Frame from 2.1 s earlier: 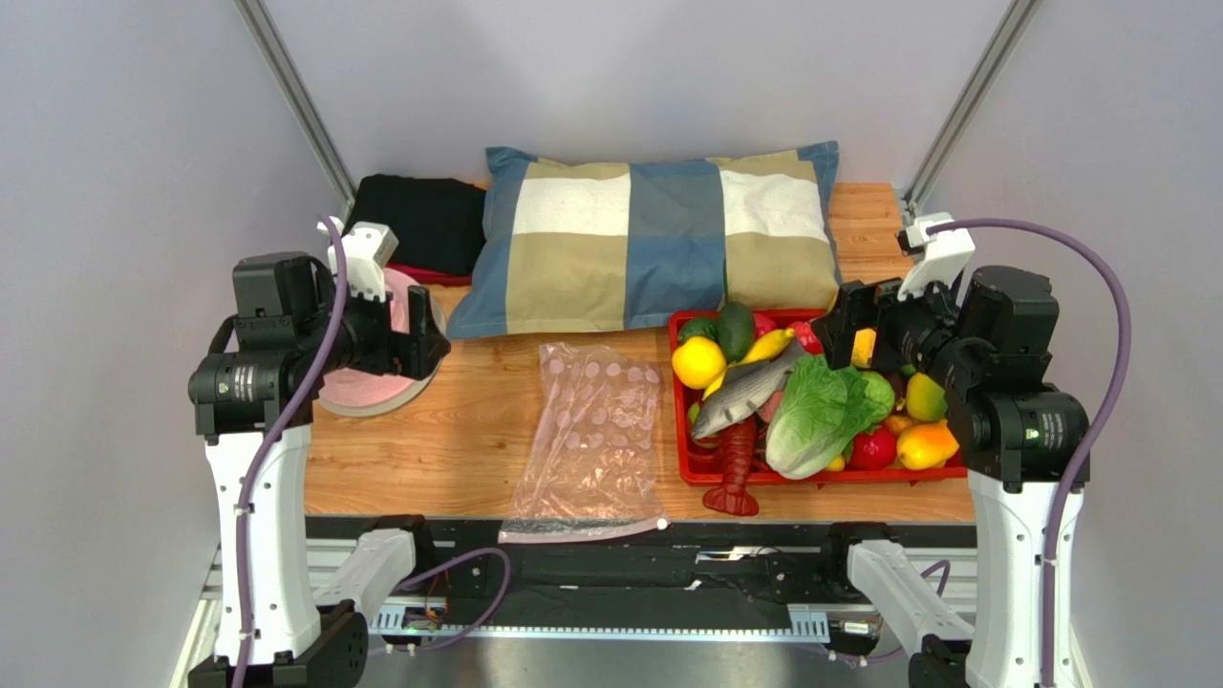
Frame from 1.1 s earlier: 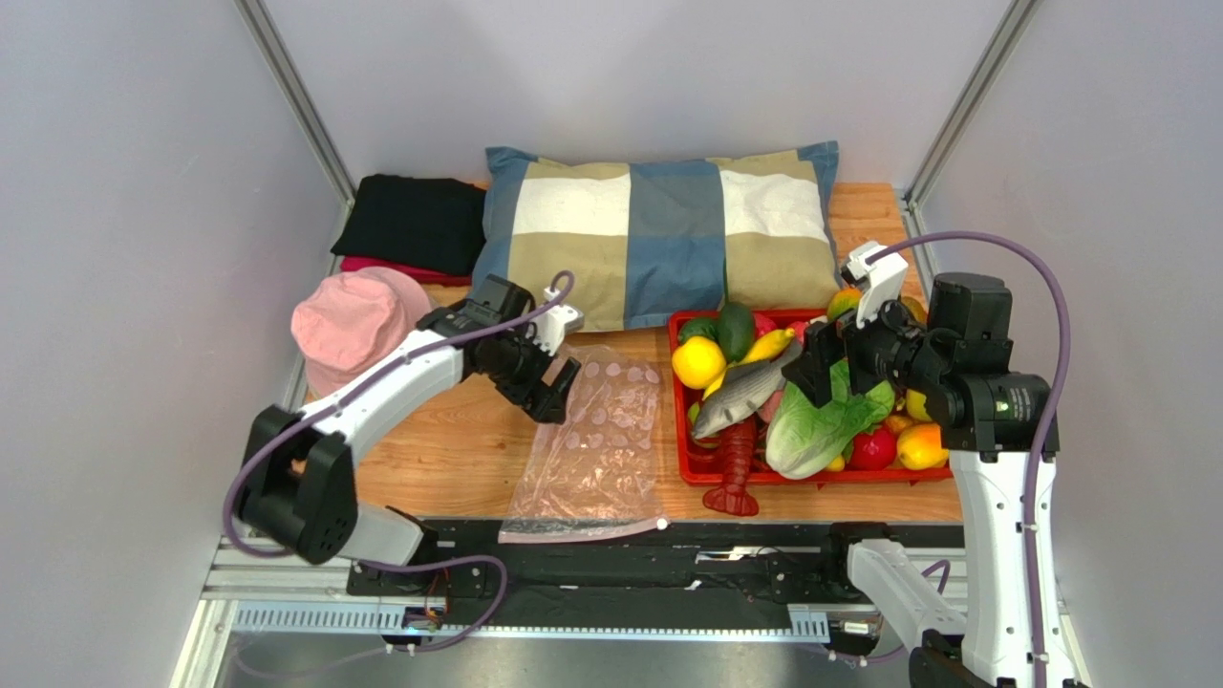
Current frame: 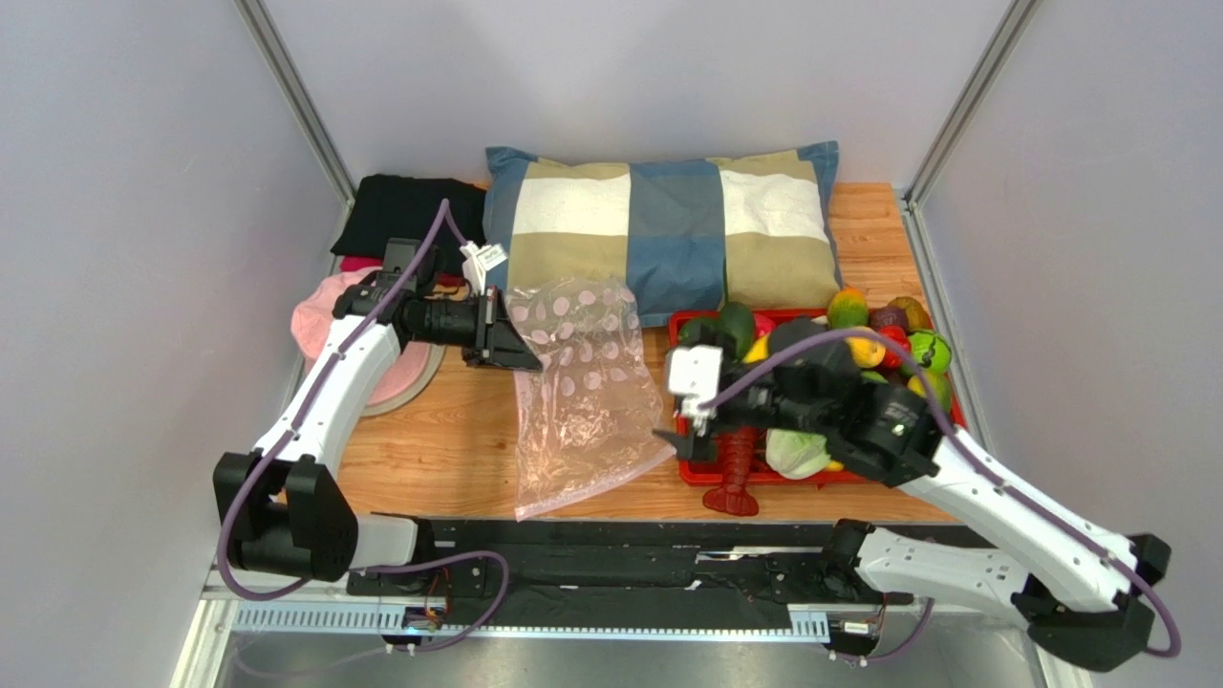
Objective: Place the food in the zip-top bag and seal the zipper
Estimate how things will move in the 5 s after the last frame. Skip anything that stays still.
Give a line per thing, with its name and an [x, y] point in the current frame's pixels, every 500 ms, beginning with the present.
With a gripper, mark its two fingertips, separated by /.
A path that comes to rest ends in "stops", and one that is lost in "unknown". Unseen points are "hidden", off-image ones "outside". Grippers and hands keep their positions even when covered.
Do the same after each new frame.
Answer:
clear zip-top bag: [587, 396] [589, 398] [592, 399] [590, 397] [587, 397] [587, 398] [587, 393] [586, 389] [570, 410] [560, 418] [568, 385]
robot's left gripper: [542, 367]/[542, 367] [547, 365]/[547, 365] [548, 366]/[548, 366] [543, 360]/[543, 360] [542, 359]/[542, 359] [541, 358]/[541, 358] [541, 358]/[541, 358] [534, 360]/[535, 355] [443, 326]/[465, 320] [426, 307]/[454, 304] [501, 345]/[529, 353]
robot's right gripper: [655, 428]/[664, 355] [614, 513]/[604, 447] [604, 468]/[602, 439] [623, 476]/[620, 452] [632, 468]/[630, 444] [629, 481]/[624, 450] [617, 469]/[615, 455] [620, 409]/[620, 409] [624, 383]/[624, 382] [616, 340]/[617, 340] [602, 345]/[603, 345]

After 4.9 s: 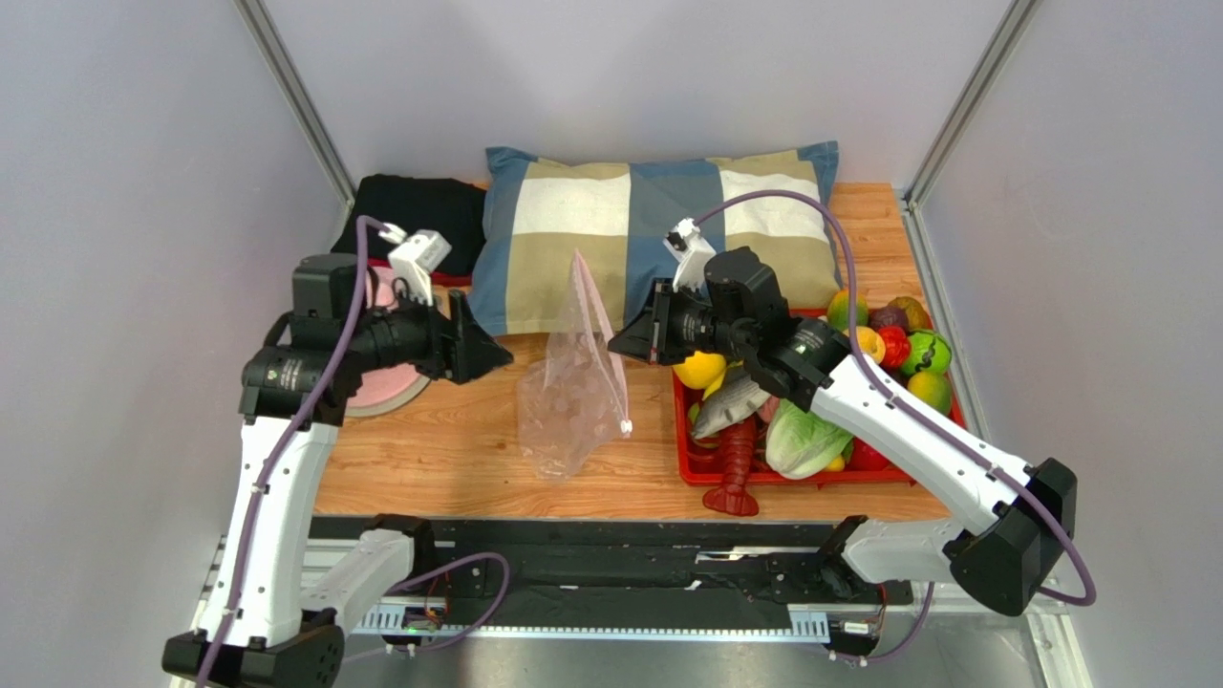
clear zip-top bag: [573, 382] [552, 392] [539, 392] [559, 379] [552, 406] [540, 414] stops
robot's left gripper: [482, 343]/[511, 352] [547, 329]/[580, 331] [547, 331]/[547, 331] [523, 344]/[523, 344] [571, 360]/[571, 360] stops
robot's right gripper: [610, 345]/[610, 345] [587, 347]/[587, 347] [585, 342]/[585, 342] [654, 344]/[654, 344] [654, 371]/[697, 347] [789, 347]/[852, 344] [847, 383]/[908, 416] [826, 385]/[881, 423] [817, 392]/[871, 428] [817, 400]/[852, 422] [833, 411]/[835, 412]

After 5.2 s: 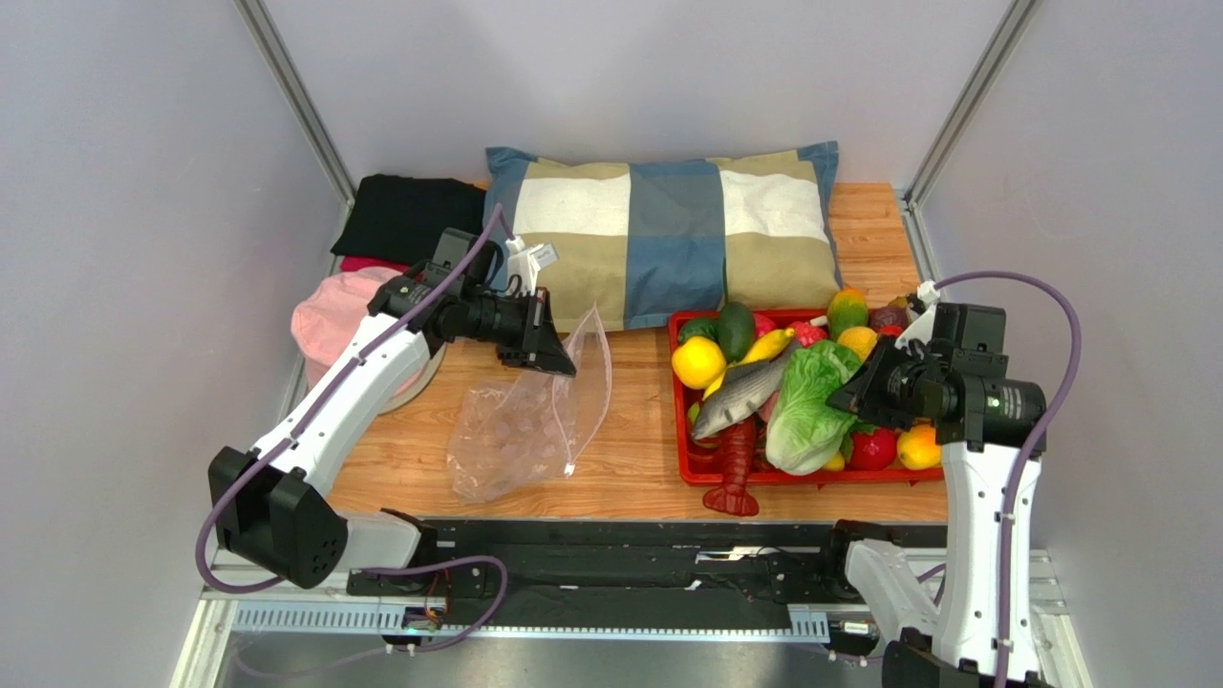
clear zip-top bag: [531, 419] [558, 400] [588, 384] [579, 387] [577, 376] [585, 367] [573, 367] [562, 357] [556, 341] [557, 338] [537, 361]
green lettuce head: [812, 407] [773, 307] [691, 250] [650, 271] [664, 290] [678, 285] [655, 281] [622, 301] [606, 319] [601, 318] [589, 337]
robot's left gripper: [576, 372]/[576, 372] [596, 349]/[596, 349] [612, 329]/[612, 329] [621, 325]/[621, 325] [627, 308]/[627, 308] [621, 286]/[621, 286] [625, 273]/[625, 273] [622, 253]/[622, 253] [615, 261]/[615, 261] [599, 282]/[599, 282] [599, 284]/[599, 284]
robot's right gripper: [833, 401]/[835, 402] [816, 286]/[818, 286] [710, 241]/[711, 241] [666, 290]/[668, 290] [683, 290]/[685, 290] [705, 297]/[707, 297] [673, 268]/[675, 268] [628, 307]/[629, 308] [605, 315]/[631, 310] [671, 295]/[702, 287] [656, 334]/[672, 335]

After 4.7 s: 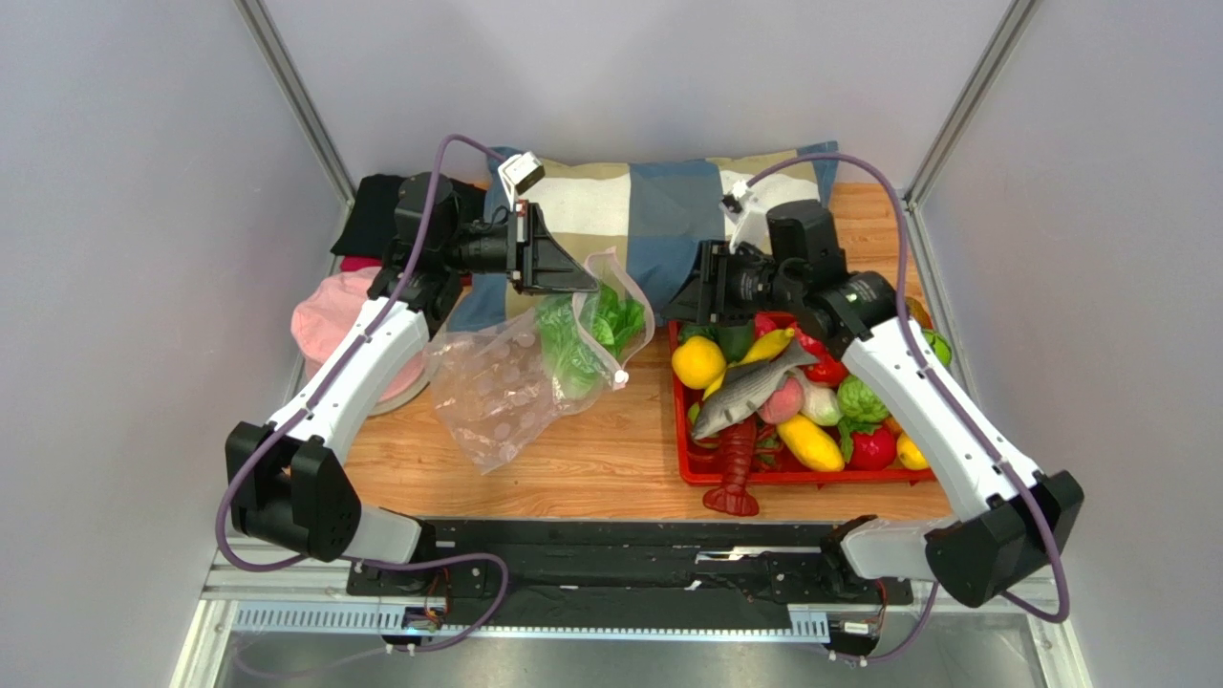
clear zip-top bag: [537, 363] [537, 359] [556, 348] [608, 353] [606, 378] stops
green lettuce head: [589, 338] [589, 336] [604, 325] [619, 384] [607, 407] stops
robot's left gripper: [599, 284]/[599, 284] [598, 286]/[598, 286] [597, 290]/[597, 290] [563, 301]/[563, 301] [549, 326]/[549, 326] [570, 319]/[570, 319] [581, 322]/[581, 322] stops
robot's right gripper: [662, 313]/[682, 312] [648, 328]/[665, 330] [644, 326]/[644, 326] [622, 337]/[623, 337] [651, 331]/[651, 330] [695, 307]/[735, 294] [763, 330]/[803, 318] [723, 424]/[733, 374] [738, 441]/[728, 389] [728, 434]/[717, 382] [724, 430]/[714, 393]

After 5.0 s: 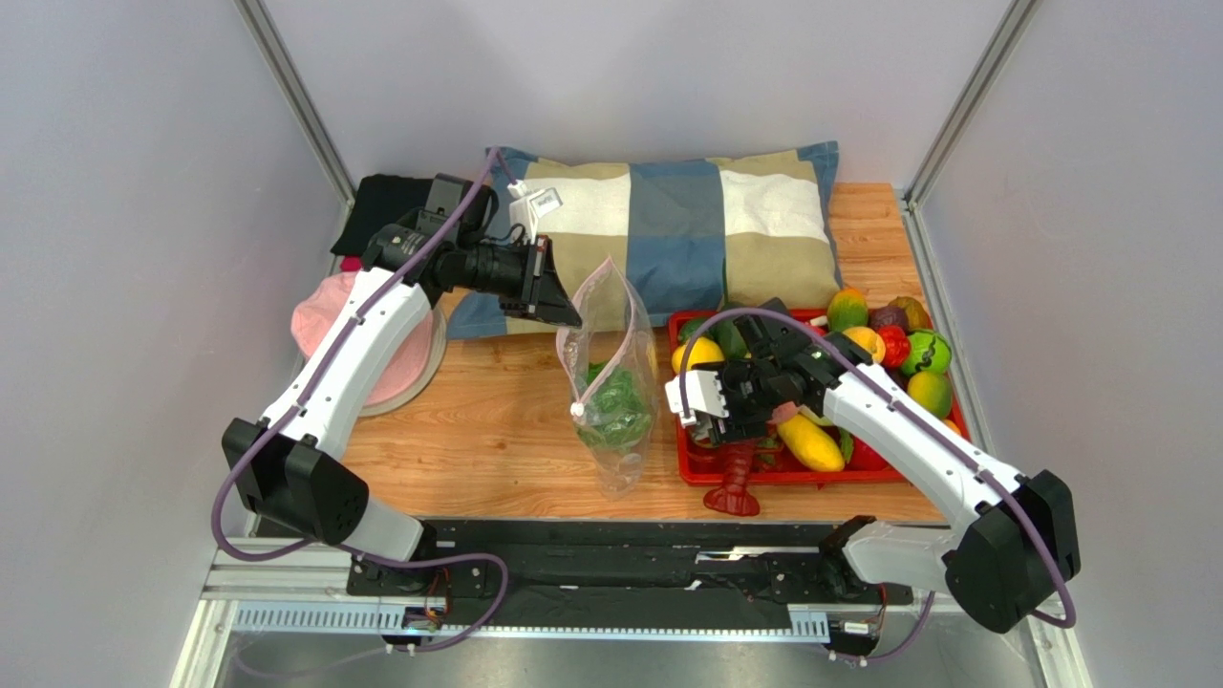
gray toy fish: [745, 396] [745, 396] [743, 394] [731, 359] [687, 252] [603, 237] [587, 309] [603, 344] [613, 369] stops
robot's left gripper: [582, 322]/[582, 322] [582, 322]/[582, 322] [583, 323]/[583, 323] [584, 323]/[584, 323] [596, 325]/[596, 325] [600, 319]/[600, 319] [601, 320]/[601, 320] [593, 318]/[593, 318] [591, 321]/[591, 321] [602, 333]/[602, 333] [608, 329]/[608, 329]
robot's right gripper: [724, 430]/[714, 393] [728, 433]/[720, 403] [728, 429]/[723, 399] [717, 397]/[723, 365] [656, 203]/[678, 188] [579, 186]/[587, 178] [561, 285]/[569, 265] [581, 332]/[585, 301] [594, 369]/[599, 302] [695, 301]/[731, 255] [801, 341]/[855, 325]

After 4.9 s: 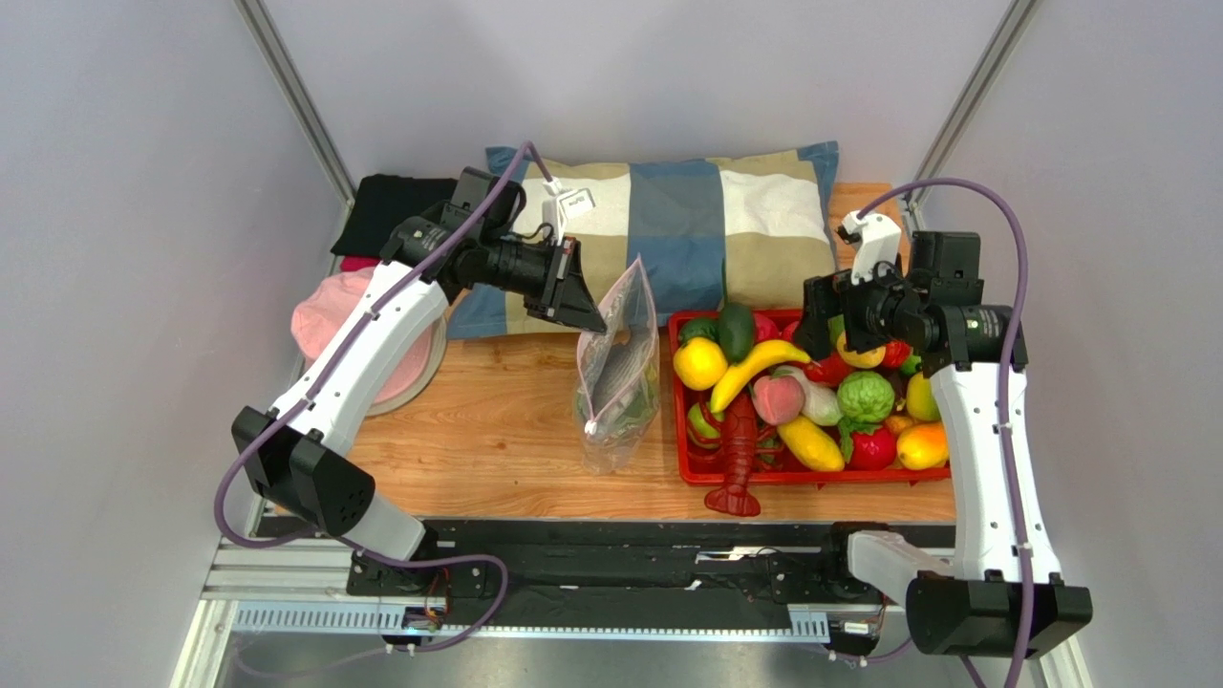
brown kiwi: hidden hidden hidden [879, 254] [881, 235] [869, 243] [869, 243] [870, 243] [887, 226] [824, 137] [659, 264]
robot's right gripper: [794, 337]/[847, 319] [817, 346]/[869, 327] [831, 360]/[881, 337] [880, 297]/[935, 292] [901, 222]/[946, 232] [884, 219]/[929, 224] [851, 234]/[893, 231] [862, 240]/[888, 238] [876, 218]/[900, 218] [814, 126]/[839, 120] [642, 264]/[658, 248]

